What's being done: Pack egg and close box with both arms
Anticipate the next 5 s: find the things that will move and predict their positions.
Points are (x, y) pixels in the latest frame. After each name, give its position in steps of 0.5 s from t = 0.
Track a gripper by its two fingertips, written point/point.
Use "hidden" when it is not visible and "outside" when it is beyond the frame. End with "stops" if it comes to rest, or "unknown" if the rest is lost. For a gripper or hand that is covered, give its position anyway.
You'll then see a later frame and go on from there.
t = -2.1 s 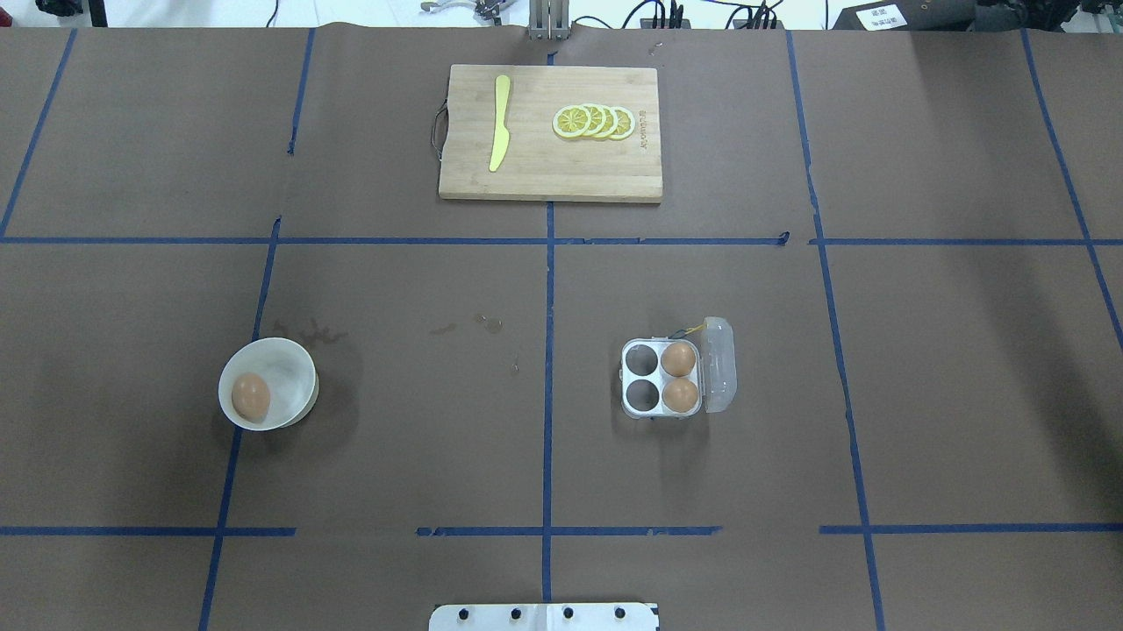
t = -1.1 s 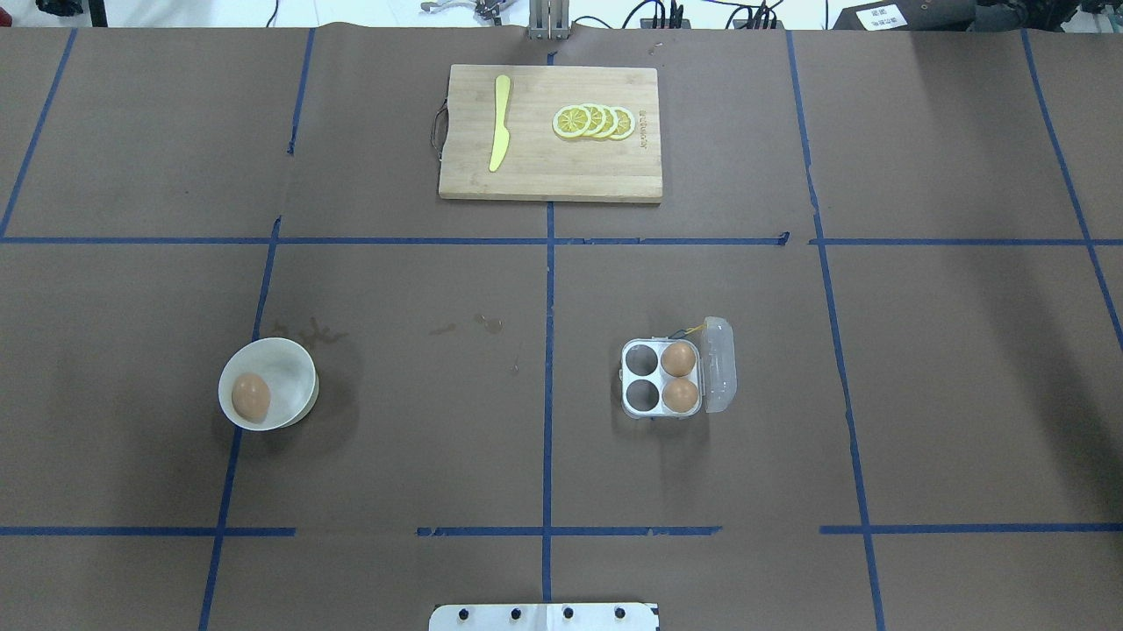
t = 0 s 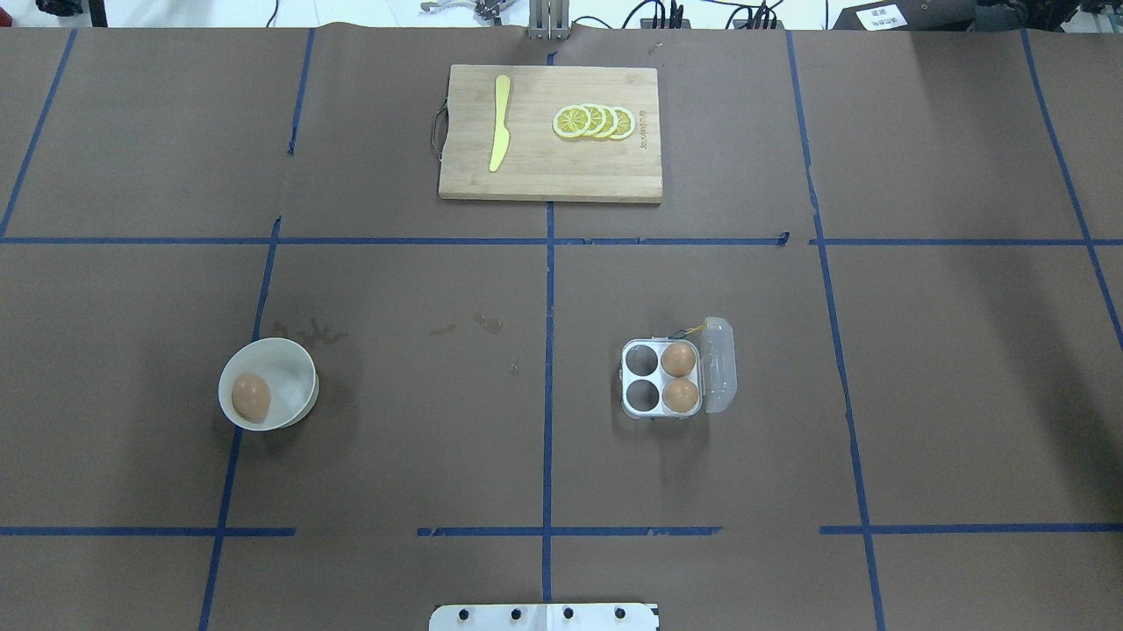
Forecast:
brown egg: (251, 396) (251, 396) (251, 396) (251, 396) (251, 396) (251, 396) (254, 400) (259, 405) (257, 393) (259, 351) (334, 303)
robot's left gripper: outside (61, 251)/(132, 261) (192, 316)/(268, 311) (206, 354)/(279, 347) (219, 384)/(285, 378) (225, 398)/(287, 394) (230, 405)/(288, 402) (239, 408)/(295, 405) (244, 403)/(282, 402) (231, 346)/(272, 348) (323, 297)/(364, 299)

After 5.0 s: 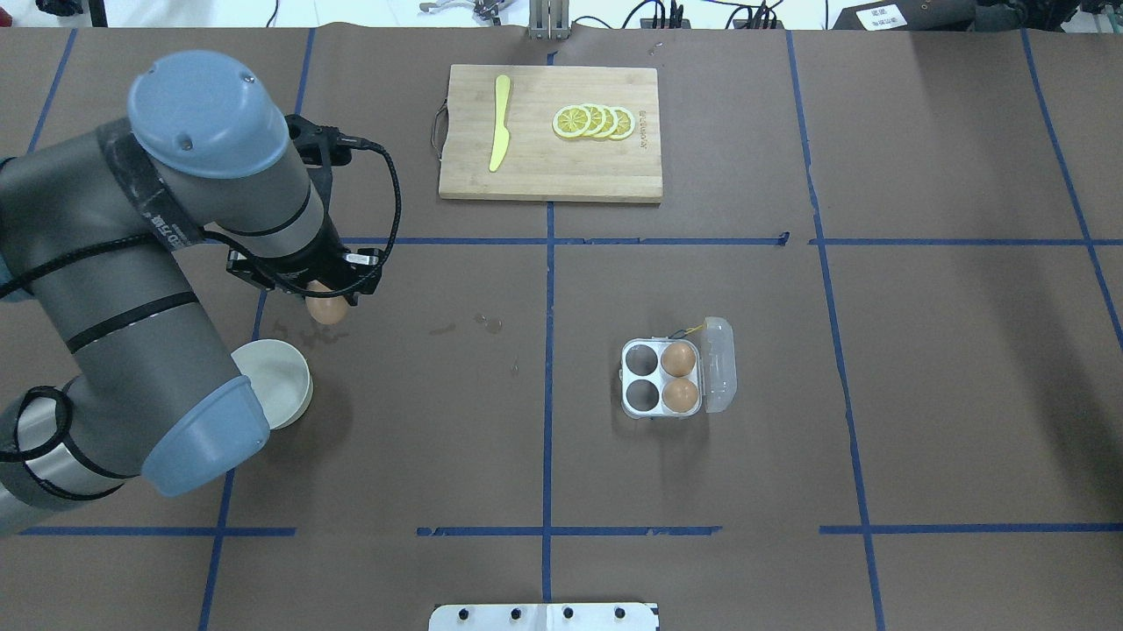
brown egg: (325, 301) (445, 318) (566, 335) (617, 352) (636, 367) (640, 382) (646, 391) stops
robot's left gripper: (313, 298)/(355, 300) (453, 308)/(493, 314) (564, 329)/(602, 336) (615, 339)/(652, 344) (620, 355)/(656, 360) (625, 364)/(660, 369) (633, 372)/(668, 378) (632, 373)/(667, 379) (630, 373)/(665, 379) (617, 363)/(674, 374) (599, 359)/(668, 371)

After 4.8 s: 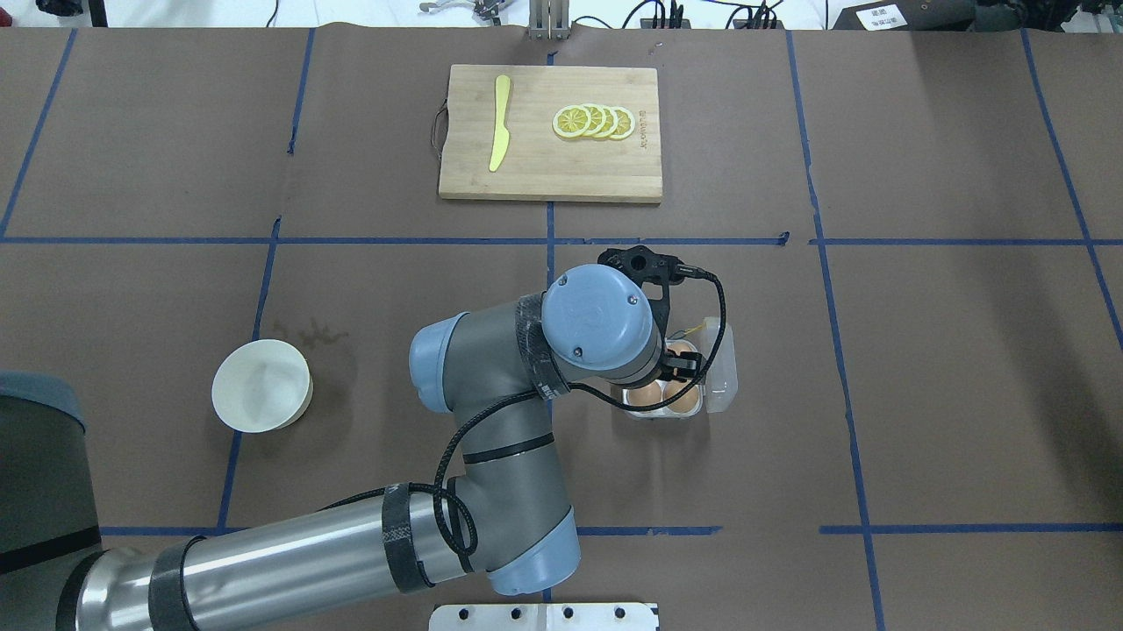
robot's left gripper: (610, 361)/(678, 373) (536, 345)/(604, 361) (390, 243)/(461, 255) (237, 160)/(311, 177) (162, 131)/(237, 155) (155, 129)/(228, 156) (90, 118)/(163, 150) outside outside outside outside
robot's right gripper: outside outside (1021, 264)/(1074, 265) (869, 317)/(869, 317) (734, 362)/(734, 362) (650, 369)/(650, 369) (765, 274)/(796, 281) (990, 219)/(1055, 217) outside outside outside

